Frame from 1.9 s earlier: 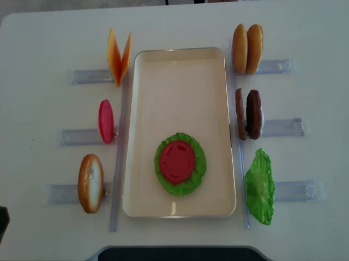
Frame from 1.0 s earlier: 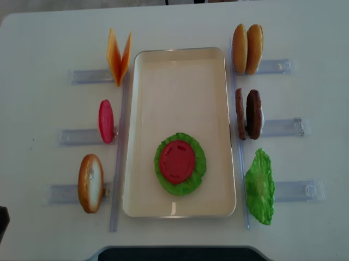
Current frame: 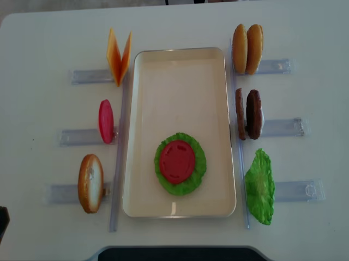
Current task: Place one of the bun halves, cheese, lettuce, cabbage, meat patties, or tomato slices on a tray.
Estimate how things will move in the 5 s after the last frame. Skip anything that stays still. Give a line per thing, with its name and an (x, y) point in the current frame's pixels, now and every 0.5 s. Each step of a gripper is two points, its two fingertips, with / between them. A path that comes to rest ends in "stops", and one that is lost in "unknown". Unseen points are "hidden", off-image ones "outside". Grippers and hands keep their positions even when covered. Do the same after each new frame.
black robot gripper: outside outside outside outside outside outside outside (306, 107)/(347, 105) (260, 109)/(303, 101) (226, 111)/(270, 98) (216, 111)/(260, 98)

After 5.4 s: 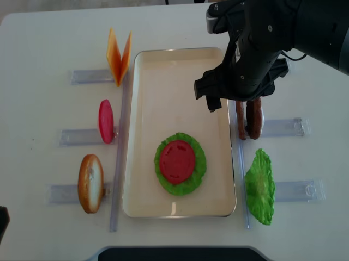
black robot gripper: (213, 111)/(256, 98) (213, 116)/(256, 102) (214, 121)/(255, 106) (213, 121)/(254, 106) (213, 119)/(252, 103) (215, 122)/(252, 105) (218, 123)/(252, 106) (220, 122)/(251, 107) (222, 121)/(251, 107) (226, 119)/(249, 108) (231, 116)/(247, 109)

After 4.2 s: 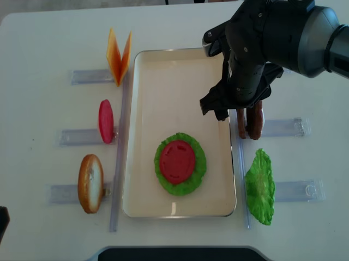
brown meat patty: (240, 114) (241, 114) (242, 114) (242, 114) (243, 114) (240, 106) (234, 95) (231, 95) (231, 91) stops
black robot gripper: (223, 120)/(250, 107) (228, 118)/(248, 108) (233, 115)/(246, 110) (237, 114)/(244, 111) (238, 114)/(245, 111) (235, 105)/(242, 103) (229, 92)/(237, 89) (228, 92)/(235, 89) (230, 87)/(235, 83) (230, 86)/(236, 81) (227, 88)/(233, 84)

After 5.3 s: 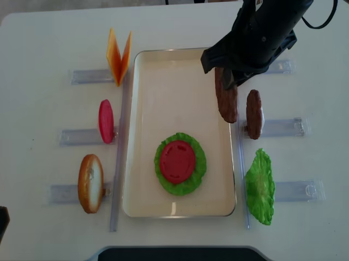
brown meat patty: (226, 92) (213, 104) (205, 115) (211, 121) (208, 125) (182, 137) (176, 145) (169, 153) (162, 159) (161, 159) (163, 155)
black robot gripper: (226, 89)/(231, 85) (216, 96)/(220, 97) (212, 105)/(215, 109) (220, 115)/(222, 119) (216, 117)/(218, 121) (191, 128)/(193, 132) (183, 135)/(186, 140) (175, 143)/(178, 148) (169, 148)/(171, 153) (167, 149)/(170, 154) (169, 146)/(172, 151)

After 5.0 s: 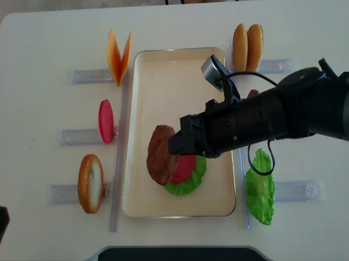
brown meat patty: (163, 155) (170, 153) (170, 161) (172, 160) (173, 158) (174, 158) (175, 157) (176, 156) (178, 158) stops
black robot gripper: (169, 146)/(172, 151) (175, 144)/(178, 149) (175, 152)/(178, 156) (177, 151)/(180, 155) (178, 149)/(181, 154) (179, 149)/(182, 153) (180, 148)/(184, 153) (181, 145)/(187, 151) (179, 147)/(195, 153) (186, 142)/(209, 151) (214, 119)/(235, 129)

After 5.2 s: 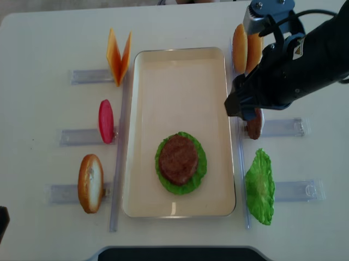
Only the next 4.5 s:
black robot gripper: (227, 109)/(245, 119) (268, 78)/(281, 82) outside outside outside outside outside outside outside outside

